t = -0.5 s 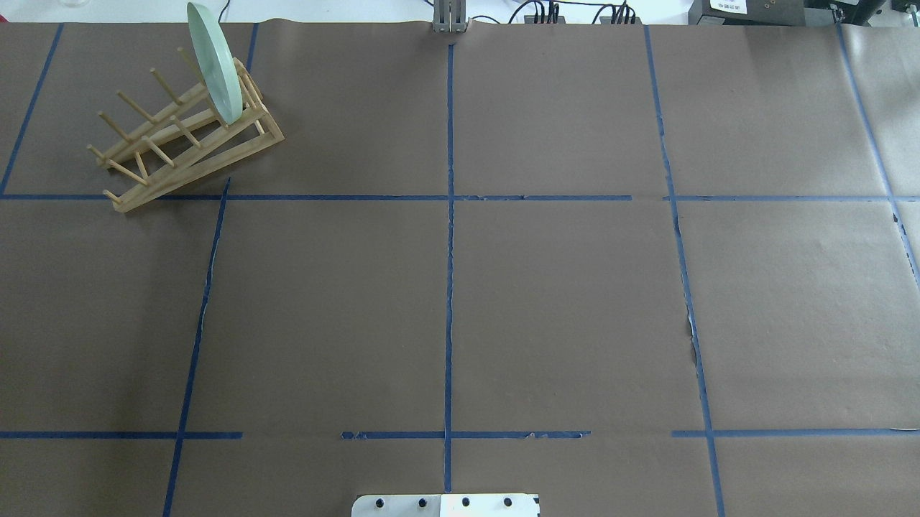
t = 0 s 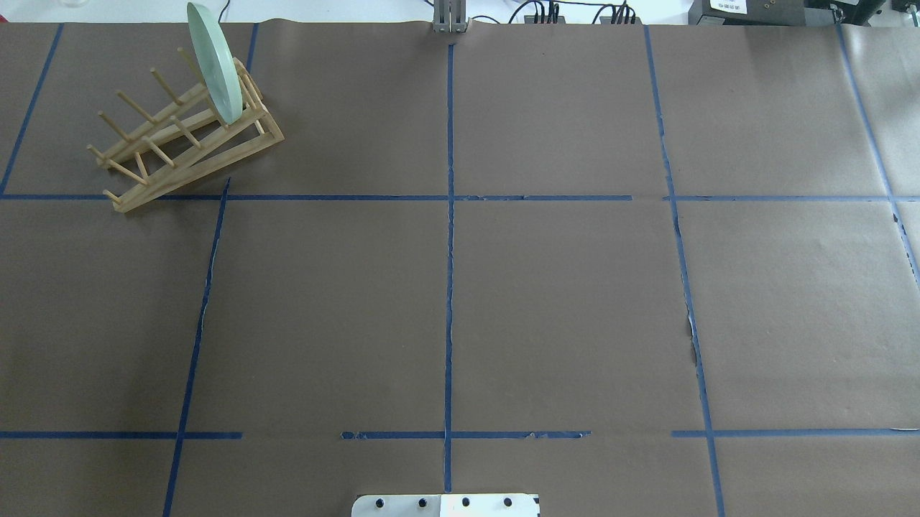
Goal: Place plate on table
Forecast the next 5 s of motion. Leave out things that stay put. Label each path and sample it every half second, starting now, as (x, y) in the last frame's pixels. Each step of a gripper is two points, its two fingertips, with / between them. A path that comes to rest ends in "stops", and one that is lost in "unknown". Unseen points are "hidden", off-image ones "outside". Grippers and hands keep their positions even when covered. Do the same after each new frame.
pale green plate: (214, 63) (214, 63) (214, 63) (214, 63) (214, 63) (214, 63) (214, 63) (214, 63) (214, 63) (204, 40) (195, 13)
black robot gripper: outside outside outside outside outside (126, 6)/(119, 0) (180, 21)/(175, 2) (198, 24)/(202, 3) (198, 12)/(209, 6) (188, 1)/(201, 0) outside

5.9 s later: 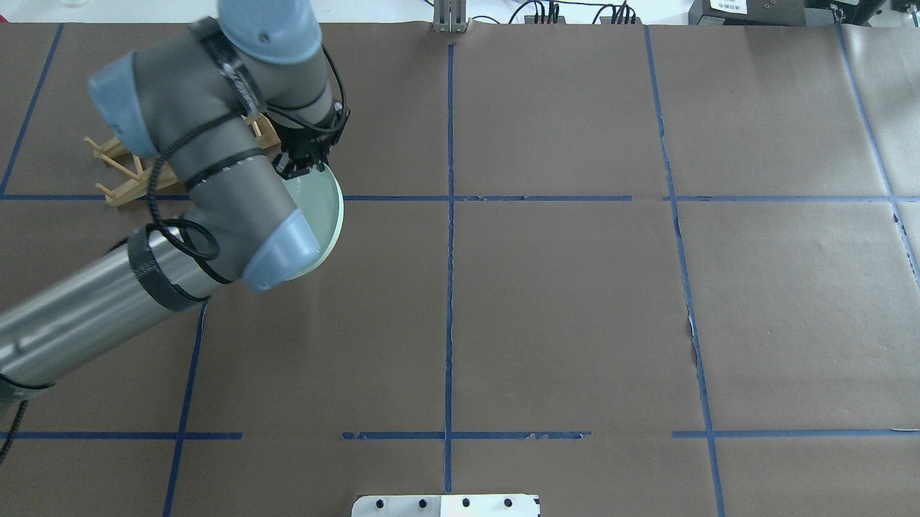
pale green plate: (298, 221) (304, 262) (309, 302) (312, 319) stops
black robot gripper: (313, 174)/(323, 168) (330, 218)/(338, 217) (347, 263)/(352, 266) (338, 208)/(352, 203) (116, 74)/(197, 59) outside outside outside outside outside outside

